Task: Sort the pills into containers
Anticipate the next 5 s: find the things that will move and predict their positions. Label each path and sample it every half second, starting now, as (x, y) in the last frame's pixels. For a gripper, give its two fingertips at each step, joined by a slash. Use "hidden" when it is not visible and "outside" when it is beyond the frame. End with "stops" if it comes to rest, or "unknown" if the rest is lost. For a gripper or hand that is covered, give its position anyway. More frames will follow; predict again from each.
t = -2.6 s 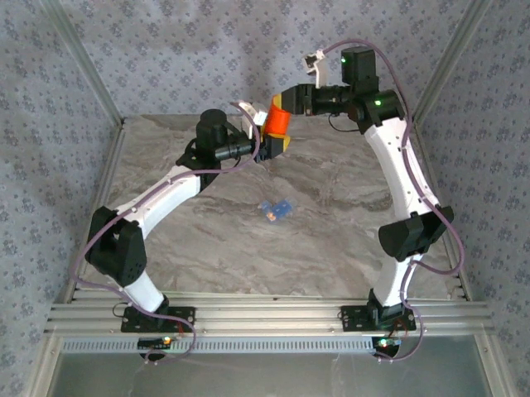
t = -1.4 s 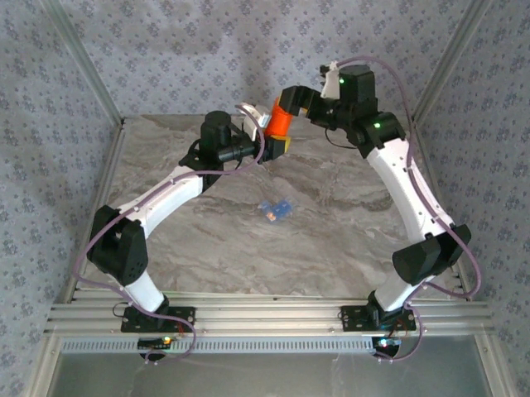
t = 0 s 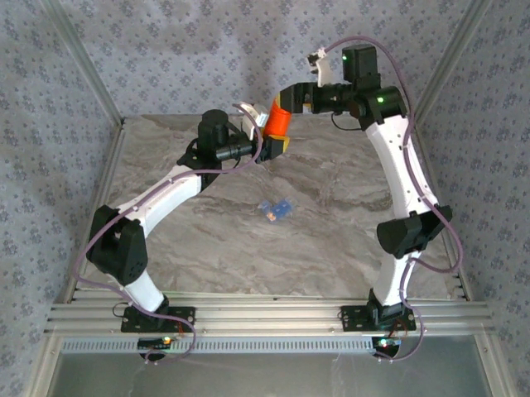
robot's right gripper: (277, 100)/(295, 99) (277, 102)/(288, 102) (275, 105)/(290, 107) (285, 87)/(306, 96) (291, 84)/(306, 89) (277, 96)/(289, 97) (278, 99)/(286, 99) (273, 102)/(285, 105) (285, 89)/(304, 100) (289, 86)/(303, 89) (275, 101)/(288, 100)

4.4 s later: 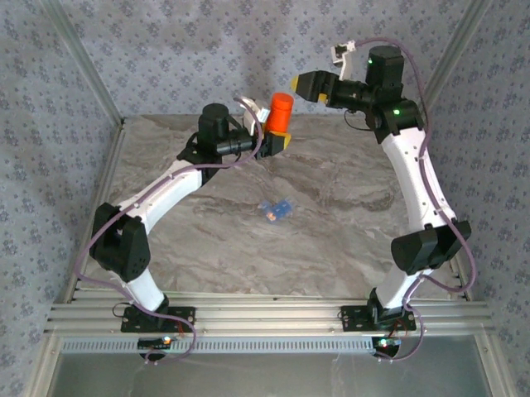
robot's right gripper: (292, 83)/(307, 88) (274, 100)/(288, 99) (278, 103)/(286, 103) (277, 109)/(290, 112) (294, 89)/(316, 100) (291, 87)/(307, 89) (281, 101)/(295, 100) (279, 105)/(289, 104) (278, 110)/(290, 112) (288, 98)/(309, 107) (288, 90)/(302, 91)

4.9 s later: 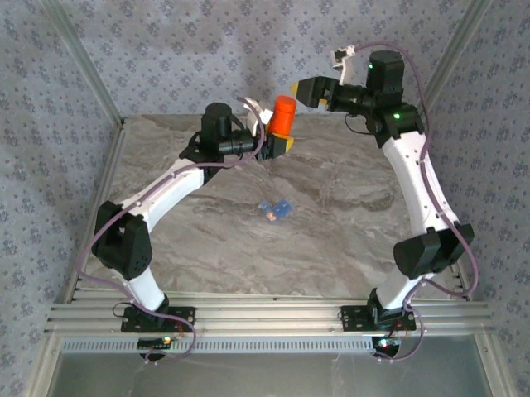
robot's right gripper: (292, 88)/(308, 91) (283, 96)/(294, 96) (284, 102)/(291, 101) (278, 111)/(289, 112) (276, 104)/(292, 108) (298, 76)/(311, 79) (279, 97)/(288, 98) (278, 102)/(284, 102) (279, 109)/(289, 109) (278, 102)/(294, 105) (298, 85)/(313, 87)

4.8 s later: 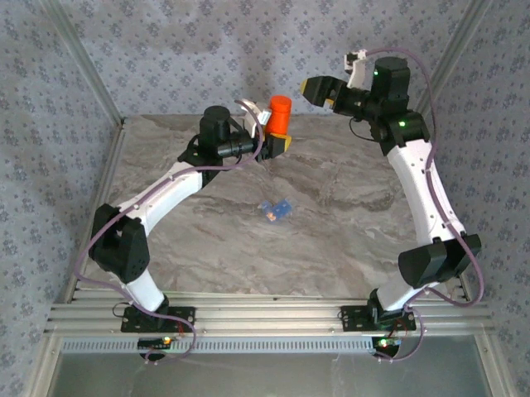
robot's right gripper: (302, 86)/(320, 92) (283, 96)/(298, 94) (279, 102)/(290, 100) (278, 103)/(286, 101) (278, 106)/(289, 108) (302, 83)/(320, 91) (282, 87)/(296, 86) (282, 98)/(290, 96) (283, 102)/(294, 102) (285, 97)/(302, 103) (295, 73)/(312, 79)

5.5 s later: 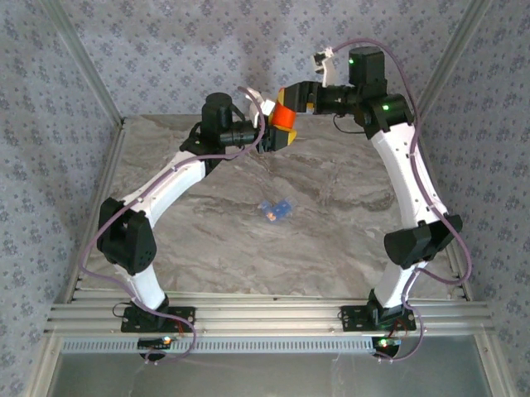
orange pill bottle: (284, 111) (284, 114) (293, 117) (299, 119) hidden hidden hidden hidden (336, 195) stops
robot's left gripper: (289, 124)/(295, 133) (289, 129)/(295, 136) (286, 124)/(296, 136) (268, 135)/(285, 149) (234, 140)/(260, 147) (224, 141)/(252, 145) (223, 144)/(250, 148) (220, 144)/(248, 147) (221, 144)/(248, 147) (218, 146)/(245, 147) (224, 158)/(245, 159)
robot's right gripper: (280, 97)/(293, 98) (283, 101)/(294, 102) (290, 100)/(301, 103) (316, 114)/(327, 118) (334, 149)/(346, 151) (340, 171)/(351, 173) (335, 181)/(346, 183) (331, 182)/(347, 185) (331, 175)/(355, 181) (293, 155)/(315, 155) (280, 190)/(301, 192)

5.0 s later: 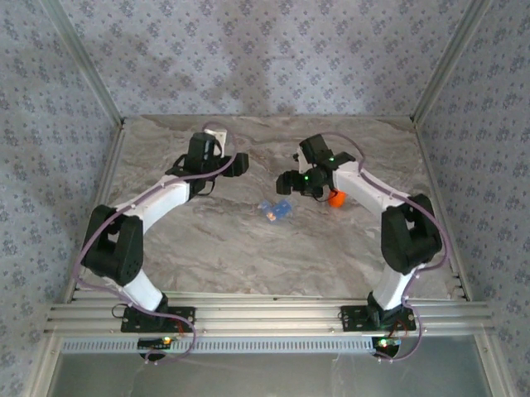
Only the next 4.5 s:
robot's left gripper: (224, 158)/(245, 159) (241, 172)/(241, 172) (254, 183)/(254, 183) (257, 185)/(257, 185) (259, 189)/(259, 189) (261, 197)/(261, 197) (266, 205)/(266, 205) (270, 207)/(270, 207) (273, 214)/(273, 214) (274, 216)/(274, 216)
robot's right gripper: (280, 191)/(301, 193) (285, 201)/(305, 203) (282, 200)/(302, 201) (284, 205)/(303, 206) stops

